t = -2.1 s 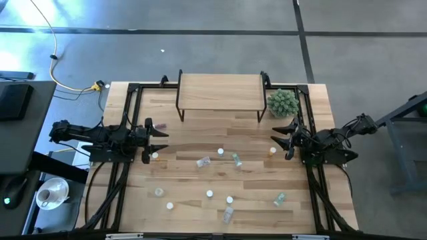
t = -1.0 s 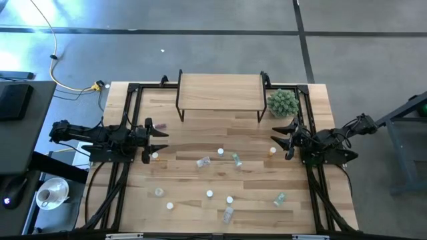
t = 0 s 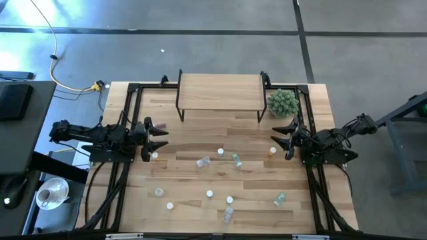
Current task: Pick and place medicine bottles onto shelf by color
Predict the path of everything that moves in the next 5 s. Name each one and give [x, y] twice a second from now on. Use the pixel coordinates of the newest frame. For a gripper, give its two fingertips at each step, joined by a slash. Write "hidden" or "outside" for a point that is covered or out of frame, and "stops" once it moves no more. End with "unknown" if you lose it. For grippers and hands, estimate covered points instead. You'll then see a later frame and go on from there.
robot's left gripper: [169, 134]/[169, 143] [168, 132]/[168, 141] [161, 122]/[160, 133] [166, 126]/[167, 137] [161, 135]/[165, 144] [160, 143]/[165, 150] [155, 149]/[162, 155] [154, 152]/[160, 159] [154, 154]/[159, 158] [159, 151]/[162, 155] [179, 116]/[181, 120]

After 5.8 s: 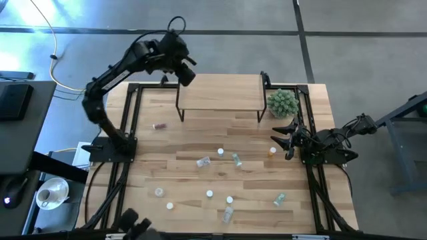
robot's left gripper: [181, 65]/[185, 69] [185, 75]/[188, 78] [185, 79]/[189, 82] [186, 80]/[190, 83] [187, 80]/[190, 83] [187, 75]/[193, 80] [186, 69]/[191, 75] [188, 81]/[192, 88] [192, 100]/[195, 107] [194, 118]/[195, 125] [196, 121]/[197, 129]
robot's right gripper: [270, 136]/[272, 129] [270, 136]/[272, 129] [270, 136]/[272, 129] [270, 136]/[272, 129] [270, 136]/[272, 129] [270, 136]/[272, 129] [271, 136]/[272, 129] [270, 137]/[272, 130] [274, 134]/[275, 126] [279, 131]/[279, 121] [263, 138]/[264, 127]

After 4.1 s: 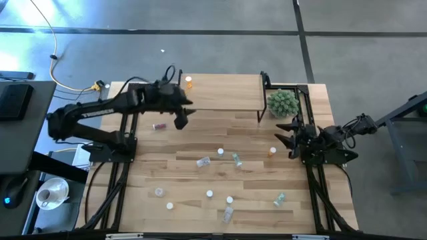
blue bottle with white cap: [221, 153] [221, 153] [221, 153] [221, 153] [221, 153] [221, 153] [221, 153] [220, 154] [221, 150] [224, 140] [238, 113]
robot's left gripper: [193, 104]/[195, 111] [195, 119]/[196, 127] stops
robot's right gripper: [275, 134]/[276, 126] [277, 130]/[278, 120] [259, 141]/[261, 130] [244, 148]/[246, 138] [231, 151]/[233, 141] [223, 155]/[225, 145] [218, 156]/[220, 147] [217, 157]/[218, 148] [217, 154]/[218, 150] [220, 136]/[221, 132] [244, 91]/[247, 87]

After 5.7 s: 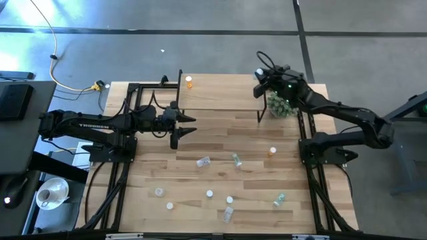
blue bottle with white cap: [258, 75] [254, 79] [252, 83] stops
robot's left gripper: [196, 121]/[197, 129] [196, 121]/[197, 129] [196, 121]/[197, 129] [196, 121]/[197, 129] [196, 121]/[197, 129] [195, 122]/[196, 129] [191, 120]/[193, 128] [183, 149]/[182, 158] [170, 163]/[170, 173] [164, 176]/[163, 186] [161, 183]/[161, 194]
robot's right gripper: [255, 73]/[259, 70] [250, 78]/[253, 75] [249, 82]/[252, 80] [248, 83]/[253, 79] [249, 80]/[256, 75] [253, 95]/[258, 88] [254, 105]/[258, 98] [254, 108]/[258, 100] stops

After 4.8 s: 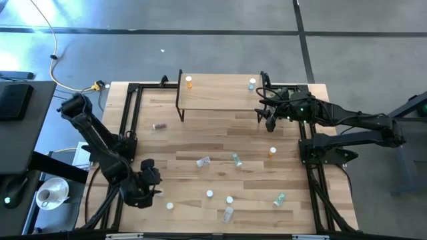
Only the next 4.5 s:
clear bottle with white cap: [159, 193] [159, 193] [159, 193] [160, 193] [161, 191] [164, 183] [183, 145] [191, 99] [196, 76] [202, 73]
robot's left gripper: [162, 181]/[161, 192] [161, 185]/[161, 195] [161, 186]/[161, 196] [162, 187]/[162, 197] [162, 189]/[162, 196] [166, 179]/[166, 186] [186, 143]/[186, 150] [194, 91]/[197, 97] [196, 66]/[199, 72] [206, 73]/[209, 78]

